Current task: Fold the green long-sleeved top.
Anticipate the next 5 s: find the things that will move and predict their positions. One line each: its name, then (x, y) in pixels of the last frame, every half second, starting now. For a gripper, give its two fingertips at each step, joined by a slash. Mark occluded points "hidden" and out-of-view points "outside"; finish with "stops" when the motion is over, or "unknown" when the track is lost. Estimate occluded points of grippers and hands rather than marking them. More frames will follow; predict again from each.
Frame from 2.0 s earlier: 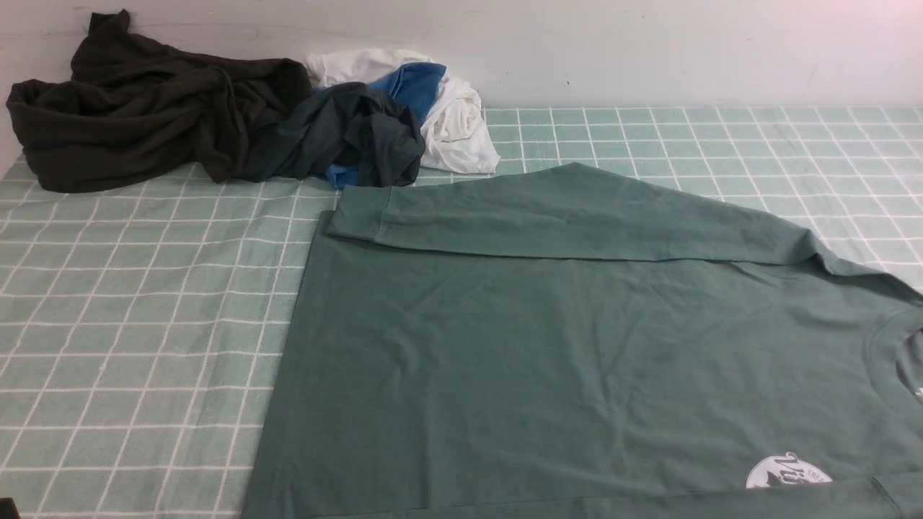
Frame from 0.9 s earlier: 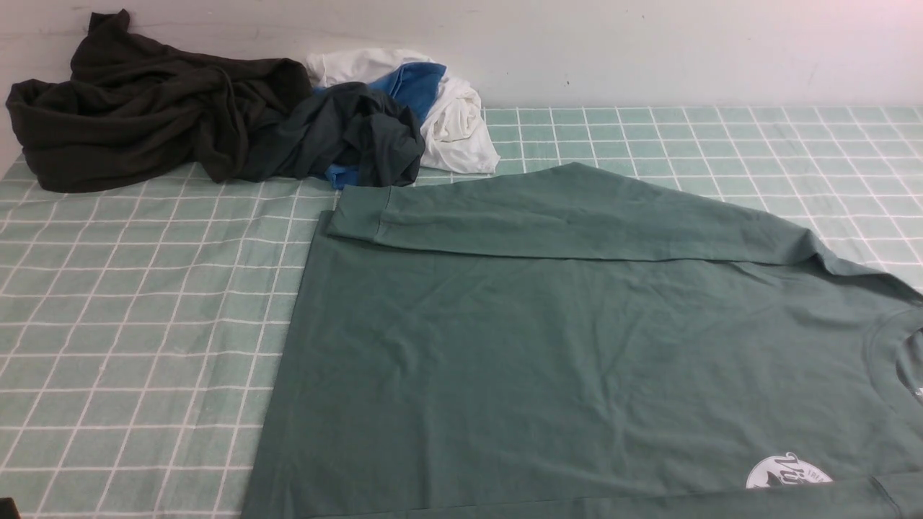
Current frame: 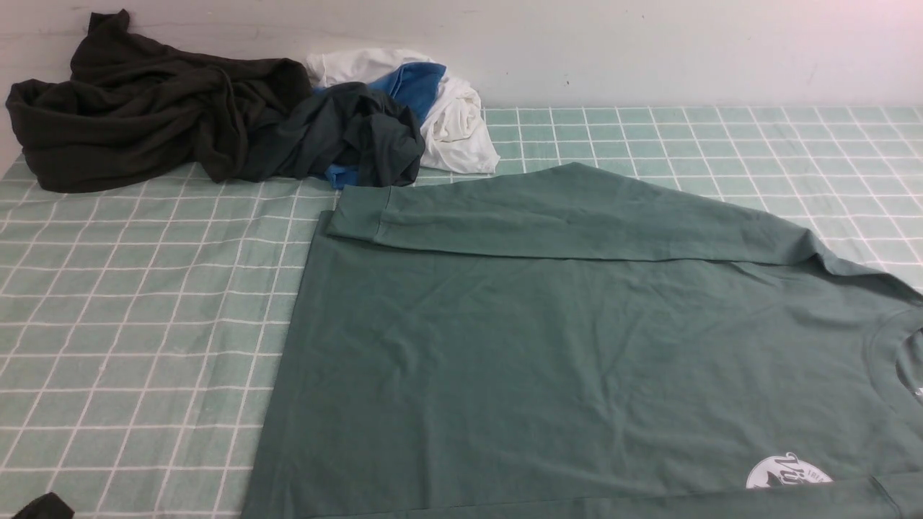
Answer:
robot's left gripper: (58, 516)/(58, 516) (106, 499)/(106, 499) (28, 485)/(28, 485) (169, 499)/(175, 505) outside outside (310, 447)/(312, 449) (316, 448)/(318, 450) (335, 339)/(337, 341) (383, 271)/(399, 291) (337, 212)/(381, 227)
robot's right gripper: outside outside outside (866, 487)/(866, 487) (819, 504)/(819, 504) (830, 489)/(830, 489) (921, 499)/outside outside outside outside outside

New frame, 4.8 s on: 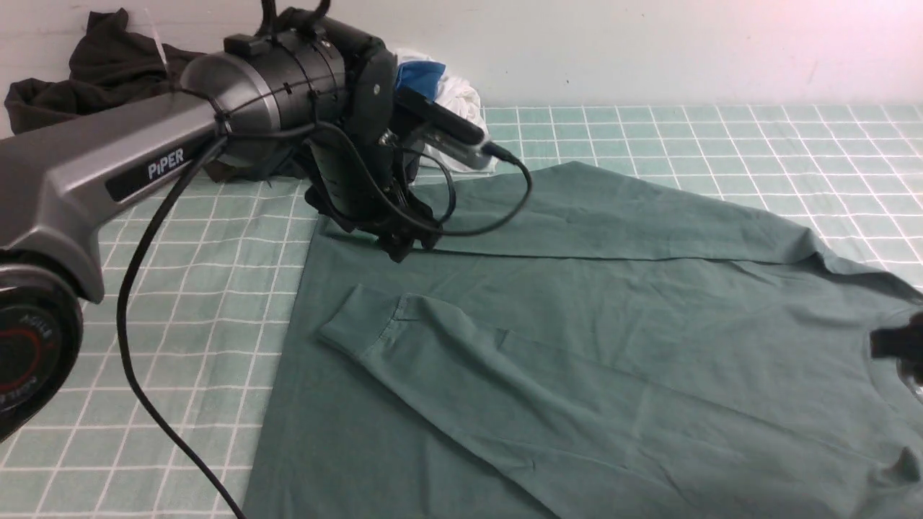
green long-sleeved top: (591, 362) (591, 361) (591, 361) (591, 360) (590, 373) (586, 382) (586, 383) (586, 383) (580, 386) (559, 396) (538, 404)
robot's left gripper: (357, 225)/(398, 251) (335, 217)/(376, 223) (346, 221)/(366, 224) (357, 180)/(359, 180) (319, 168)/(322, 169) (264, 400)/(287, 409) outside outside outside outside outside
robot's right gripper: (918, 369)/outside outside (921, 269)/outside (919, 271)/outside (901, 261)/outside (814, 266)/(864, 258) (764, 442)/(802, 404) (761, 454)/(797, 413) (761, 454)/(797, 413) outside/(792, 513) outside

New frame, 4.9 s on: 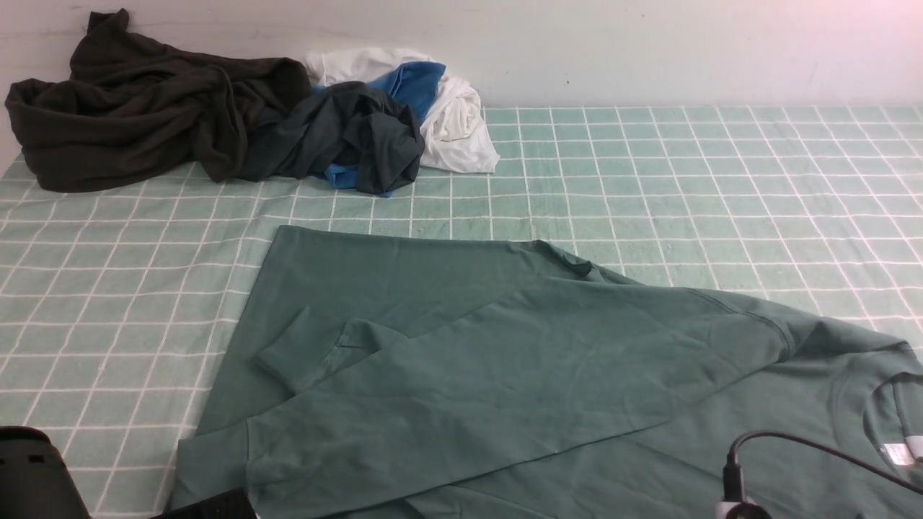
green long-sleeved top: (538, 404) (538, 404) (538, 404) (537, 366) (537, 323) (537, 313) (537, 321) (537, 321) (559, 326) (590, 322) (520, 327)
robot's left gripper: outside outside outside (173, 368)/(175, 371) (217, 212)/(219, 214) (242, 221)/(253, 229) (208, 151)/(251, 171) (288, 183)/(289, 184) (300, 193)/(300, 193) (225, 109)/(225, 110) outside
robot's right gripper: outside outside outside (745, 328)/(746, 324) (707, 214)/(709, 212) (673, 210)/(689, 190) (772, 196)/(819, 180) (878, 348)/outside (872, 363)/(889, 364) outside (420, 209)/(426, 206)

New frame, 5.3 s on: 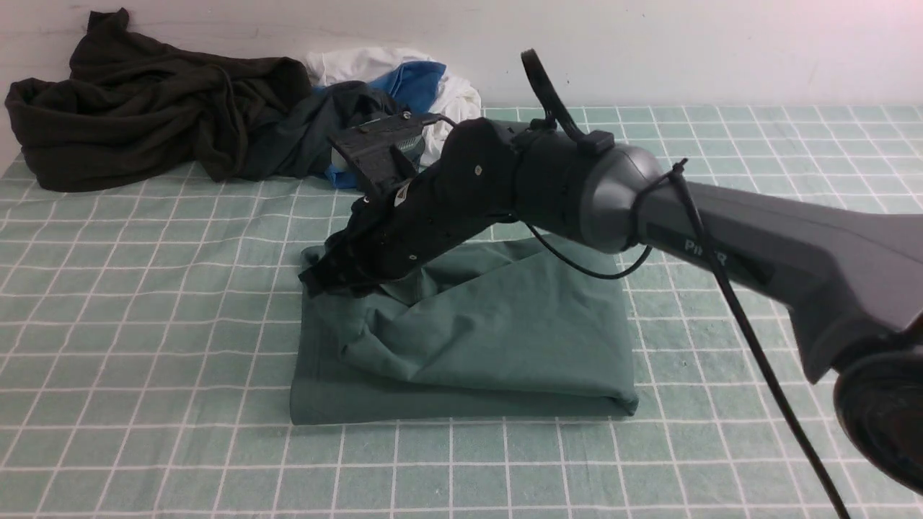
robot's right gripper: (325, 280)/(341, 272) (434, 225)/(465, 203) (643, 269)/(643, 269) (859, 322)/(859, 322) (861, 354)/(861, 354) outside outside stops

